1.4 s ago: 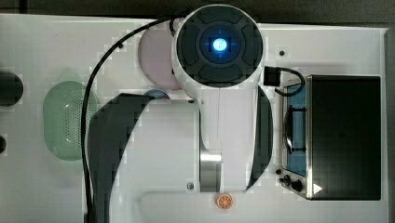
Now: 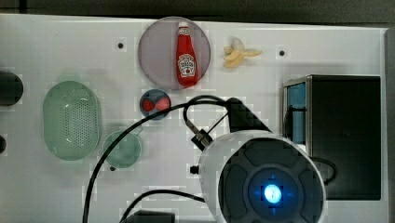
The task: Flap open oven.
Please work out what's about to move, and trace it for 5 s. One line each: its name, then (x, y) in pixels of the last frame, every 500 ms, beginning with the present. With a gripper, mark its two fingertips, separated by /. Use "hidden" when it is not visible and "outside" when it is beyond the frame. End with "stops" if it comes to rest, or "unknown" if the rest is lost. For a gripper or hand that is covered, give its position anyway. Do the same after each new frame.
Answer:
blue oven door with black handle: (296, 129) (296, 129) (296, 129) (296, 129) (296, 129) (296, 129) (296, 129) (293, 129) (276, 128) (267, 128) (262, 128)
robot gripper: (242, 145)/(242, 175) (271, 146)/(266, 174) (322, 152)/(318, 179) (329, 126)/(327, 153) (320, 123)/(319, 148) (311, 119)/(310, 143) (302, 116)/(302, 139) (293, 124)/(293, 133) (274, 124)/(274, 132) (254, 126)/(254, 134) (243, 127)/(243, 134)

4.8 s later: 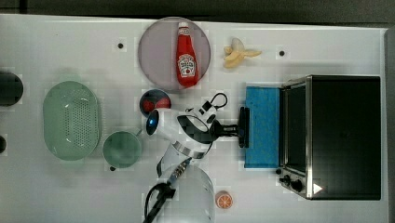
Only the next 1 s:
robot gripper: (243, 127)/(243, 134) (242, 126)/(242, 133) (227, 110)/(225, 123)

